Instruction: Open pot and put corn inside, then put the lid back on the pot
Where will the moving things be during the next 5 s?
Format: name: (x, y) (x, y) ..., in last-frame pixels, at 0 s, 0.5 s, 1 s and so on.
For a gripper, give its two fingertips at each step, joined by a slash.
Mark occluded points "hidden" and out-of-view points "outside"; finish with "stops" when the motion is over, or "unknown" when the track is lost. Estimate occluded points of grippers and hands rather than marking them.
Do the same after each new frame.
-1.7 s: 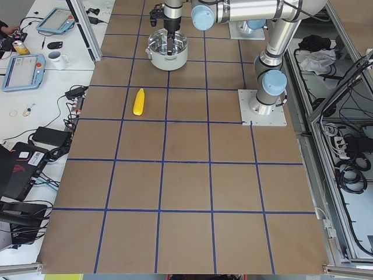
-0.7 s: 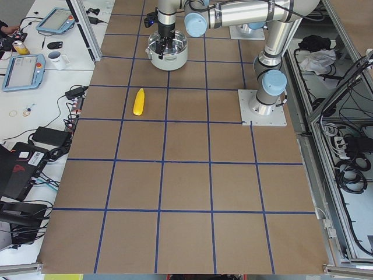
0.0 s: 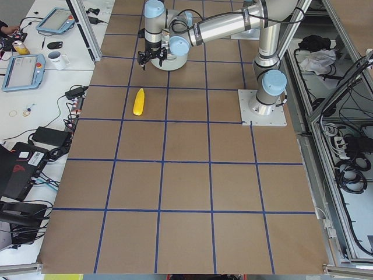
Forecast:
yellow corn cob: (139, 102) (139, 102) (139, 102) (139, 102) (139, 102) (139, 102) (140, 103) (141, 103) (142, 102) (142, 94) (148, 72)
glass pot lid: (167, 41) (167, 41) (167, 41) (167, 41) (167, 41) (165, 33) hidden hidden hidden hidden hidden
robot's left gripper: (146, 70)/(161, 66) (137, 90)/(153, 89) (133, 102)/(149, 103) (135, 105)/(151, 106) (135, 105)/(151, 105) (135, 105)/(151, 105) (136, 106)/(152, 106) (138, 107)/(151, 107) (139, 103)/(146, 103) (135, 77)/(143, 78) (143, 45)/(150, 46)
robot's right gripper: (160, 15)/(162, 8) (158, 30)/(161, 23) (161, 38)/(164, 31) (165, 41)/(168, 34) (167, 39)/(168, 35) (165, 35)/(166, 31) (163, 12)/(164, 7) outside outside stops

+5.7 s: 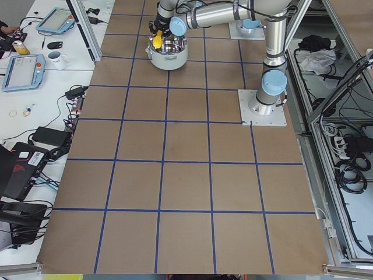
yellow corn cob: (158, 40) (161, 43) (164, 46) stops
glass pot lid: hidden hidden hidden hidden hidden hidden (162, 21) (163, 36) (166, 40) stops
robot's left gripper: (155, 42)/(161, 43) (157, 43)/(162, 45) (153, 41)/(166, 43) (153, 40)/(168, 41) (146, 41)/(161, 40) (150, 40)/(161, 33) (163, 49)/(166, 37) (171, 57)/(171, 45) stops
robot's right gripper: outside outside outside outside outside (161, 5)/(162, 2) (160, 23)/(162, 20) (162, 33)/(165, 30) (164, 36)/(167, 32) stops

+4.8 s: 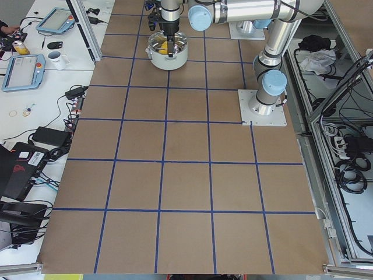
robot's right gripper: (166, 37)/(168, 33) (166, 36)/(168, 33) (166, 36)/(169, 33) (167, 36)/(169, 33) (167, 37)/(170, 32) (164, 33)/(169, 27) (163, 10)/(166, 4) outside outside outside outside

